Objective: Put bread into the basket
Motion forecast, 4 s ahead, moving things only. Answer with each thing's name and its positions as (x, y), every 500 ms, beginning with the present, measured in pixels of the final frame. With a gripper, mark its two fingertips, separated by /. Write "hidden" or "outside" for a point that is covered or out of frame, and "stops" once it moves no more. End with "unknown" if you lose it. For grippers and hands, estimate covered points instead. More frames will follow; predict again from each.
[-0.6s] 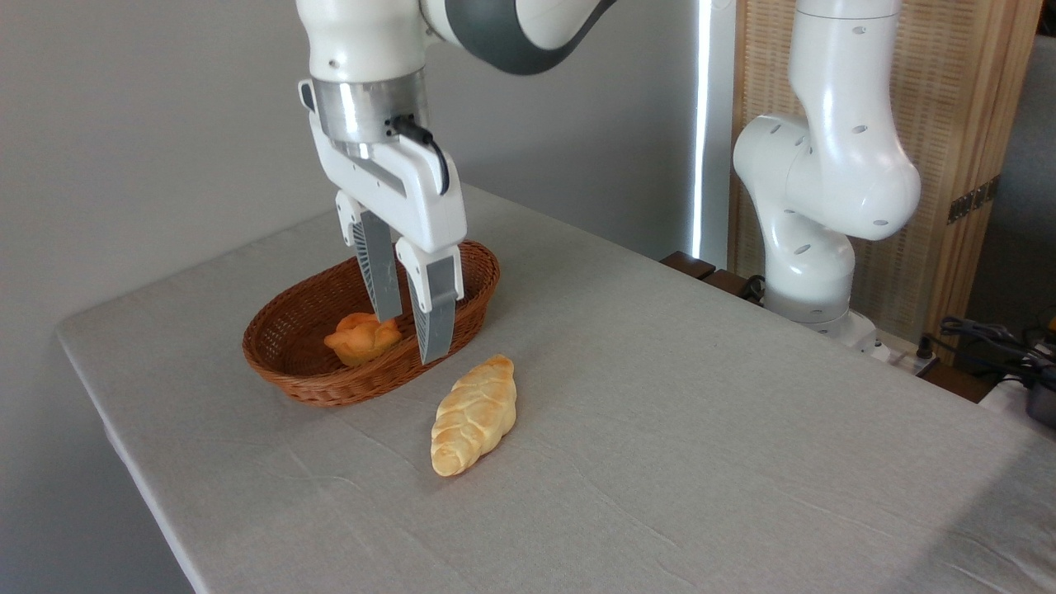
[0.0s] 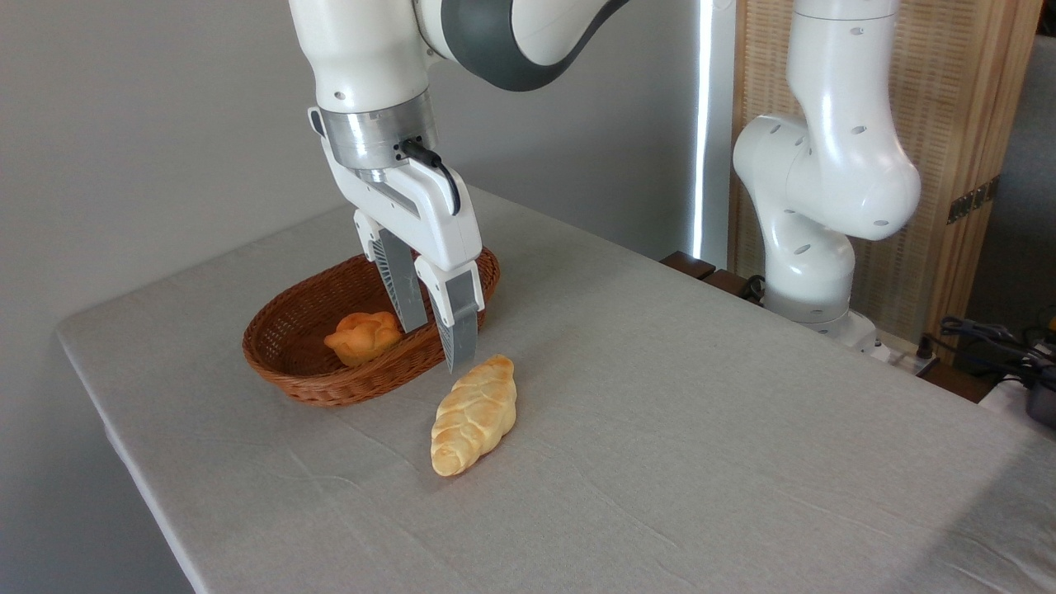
long braided bread: (474, 414) (470, 412) (466, 409) (464, 408) (463, 408) (455, 386) (425, 338) (383, 283) (376, 276)
robot gripper: (414, 330)/(460, 371) (423, 360)/(475, 397) (432, 390)/(490, 422) (438, 408)/(494, 436) (445, 410)/(485, 431) (442, 384)/(474, 400) (414, 335)/(442, 349) (376, 283)/(397, 296) (367, 272)/(389, 288)

